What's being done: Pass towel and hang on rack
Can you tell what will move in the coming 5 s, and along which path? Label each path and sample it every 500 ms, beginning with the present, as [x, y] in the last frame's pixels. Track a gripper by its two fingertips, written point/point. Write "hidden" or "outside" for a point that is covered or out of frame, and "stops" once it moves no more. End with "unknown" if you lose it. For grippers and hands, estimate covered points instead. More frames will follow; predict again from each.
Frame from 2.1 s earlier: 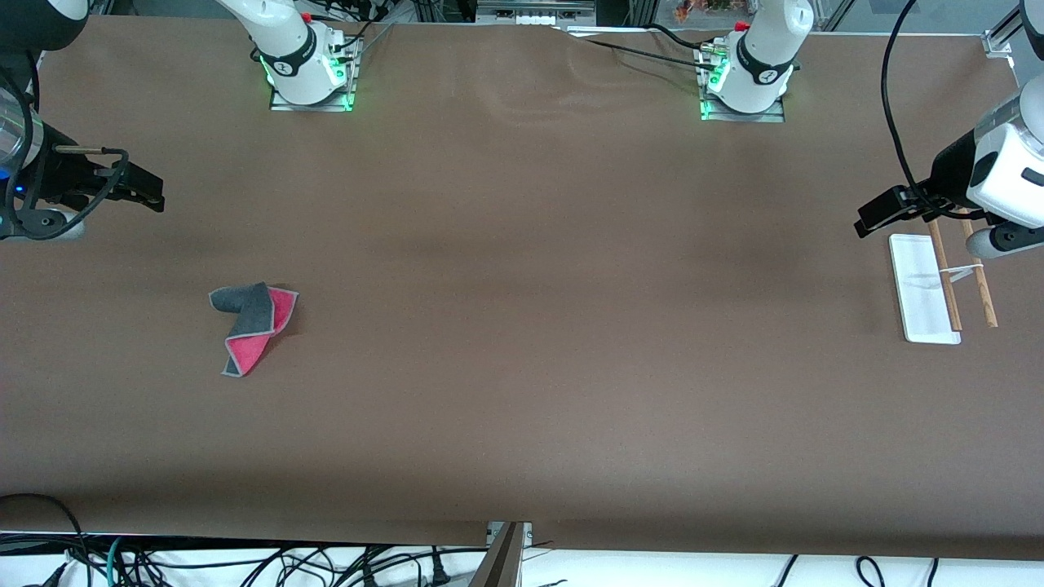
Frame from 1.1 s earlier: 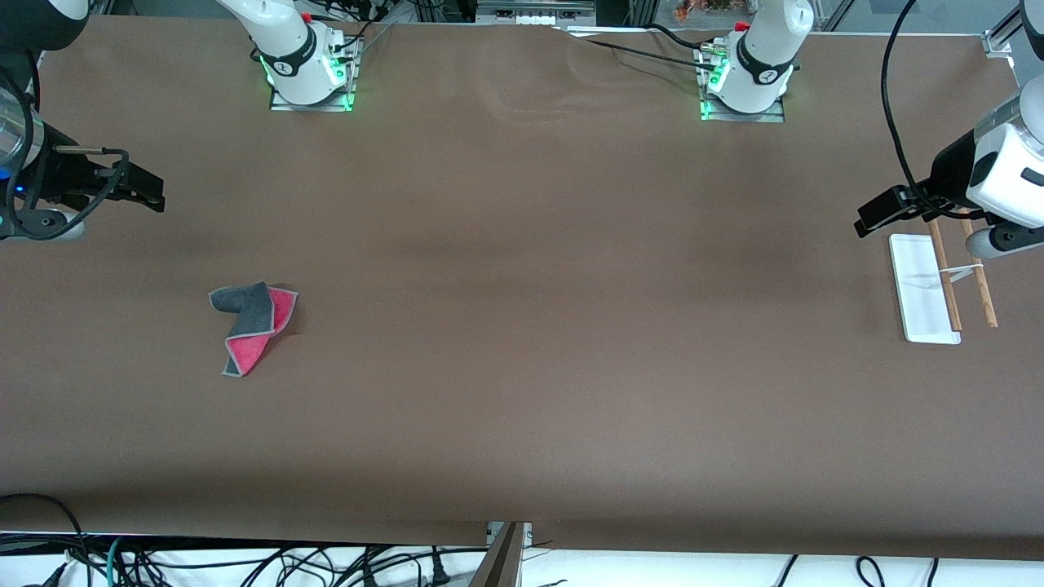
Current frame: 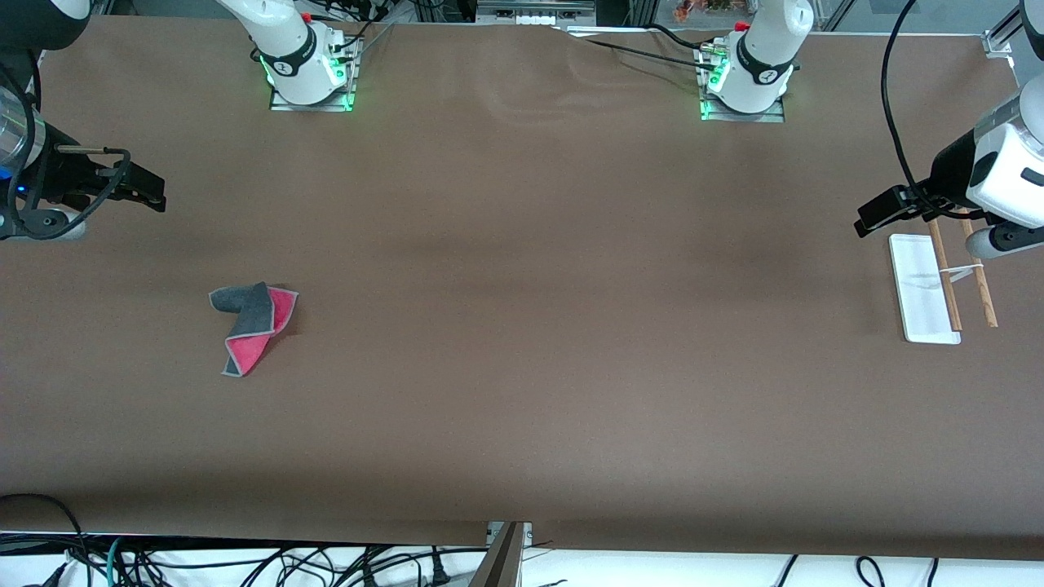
pink and grey towel: [254, 323] [254, 323] [254, 323] [254, 323] [254, 323] [254, 323] [255, 324] [260, 325] [270, 326] [280, 328] [383, 306]
robot's right gripper: [90, 206]/[159, 206] [91, 213]/[160, 213] [123, 246]/[186, 246] [161, 281]/[218, 280] [187, 301]/[239, 300] [219, 301]/[265, 300] [227, 311]/[272, 309] [249, 317]/[276, 315] [250, 319]/[255, 319] [285, 320]/[289, 319] [394, 297]/[398, 298]

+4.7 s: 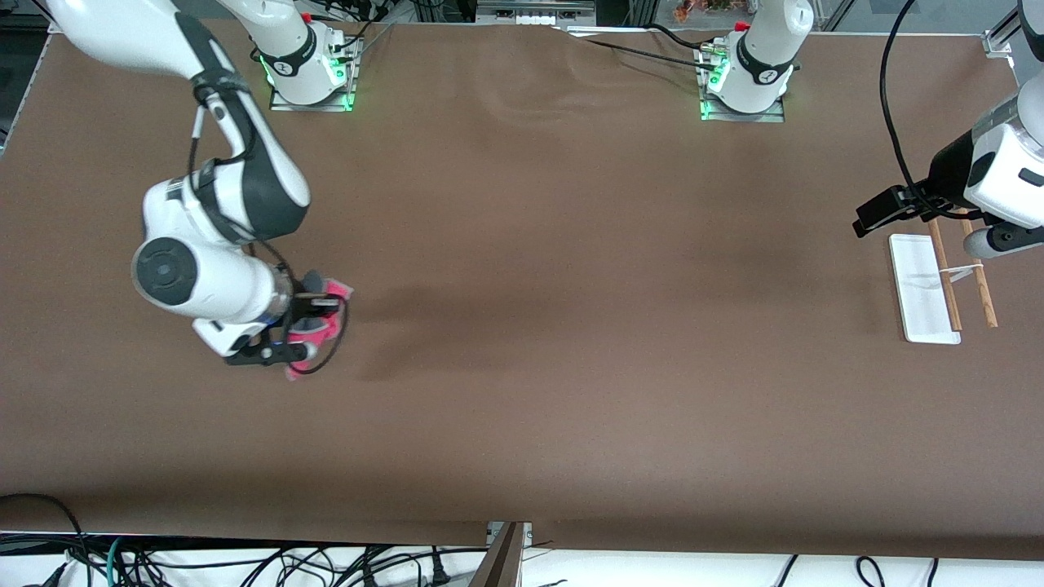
pink and grey towel: [316, 321] [417, 298] [502, 277] [520, 269] [529, 265] [534, 263] [537, 261] [546, 261] [550, 268] stops
robot's left gripper: [858, 230]/[917, 215] [858, 230]/[917, 215] [849, 227]/[910, 214] [815, 251]/[875, 241] [753, 244]/[812, 240] [725, 239]/[778, 249] [656, 236]/[694, 248] [610, 266]/[637, 270] [585, 264]/[610, 265] [584, 254]/[602, 253] [573, 243]/[590, 242]
robot's right gripper: [325, 312]/[329, 312] [432, 294]/[436, 295] [516, 272]/[520, 273] [528, 267]/[532, 268] [538, 259]/[542, 260] [544, 260]/[547, 261] [545, 260]/[548, 261] [554, 258]/[557, 260] [562, 267]/[566, 268] [560, 277]/[564, 278] [561, 277]/[564, 278]

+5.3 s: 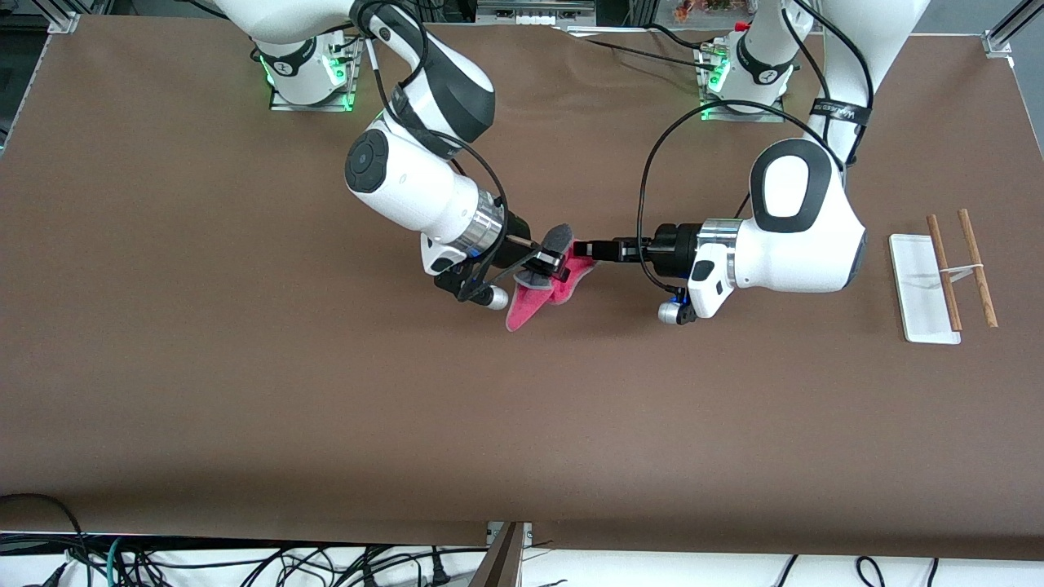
pink and grey towel: [548, 277] [548, 277] [556, 277] [566, 276] [601, 298] [666, 299] [745, 290] [823, 283] [883, 287] [935, 288] [953, 287]
robot's left gripper: [574, 246]/[588, 245] [575, 251]/[583, 250] [578, 250]/[579, 250] [579, 251]/[580, 251] [601, 263]/[602, 263] [681, 261]/[681, 261] [761, 247]/[761, 247] [873, 241]/[873, 241] [943, 249]/[944, 249] [1005, 252]/[1006, 253] [1035, 245]/[1036, 245]
robot's right gripper: [562, 277]/[565, 278] [563, 276]/[567, 277] [563, 276]/[567, 277] [550, 274]/[574, 281] [517, 280]/[558, 293] [392, 305]/[440, 308] [200, 307]/[254, 299] [73, 254]/[142, 249] [31, 230]/[103, 228] [35, 217]/[107, 214] [36, 218]/[108, 214]

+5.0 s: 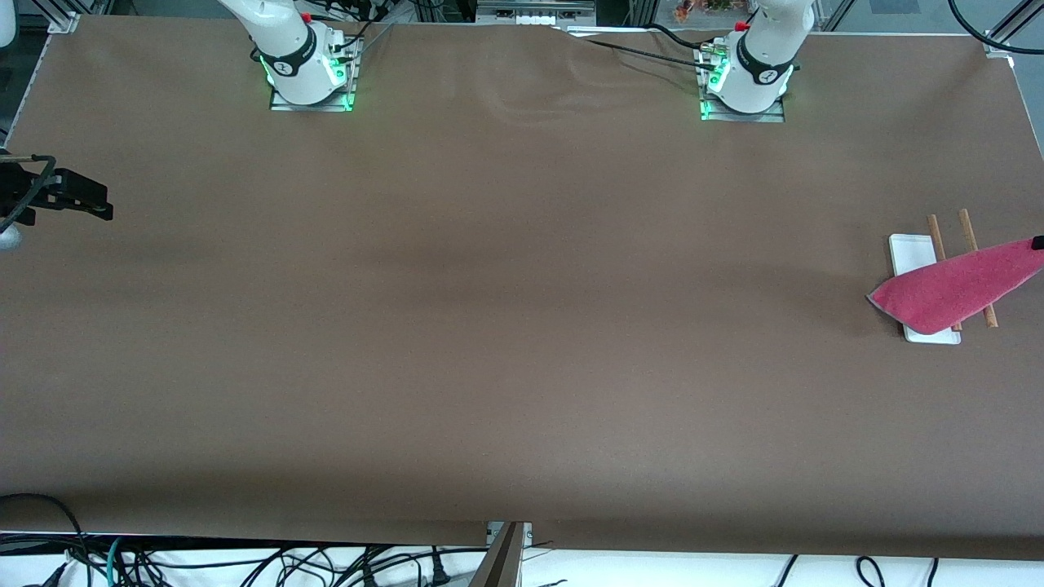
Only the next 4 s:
pink and grey towel: [953, 287] [954, 282] [956, 270] [951, 268] [940, 271] stops
robot's left gripper: [1035, 245]/[1036, 245] outside outside outside outside outside [962, 256]/[1022, 264] [903, 219]/[960, 214] [870, 214]/[925, 207]

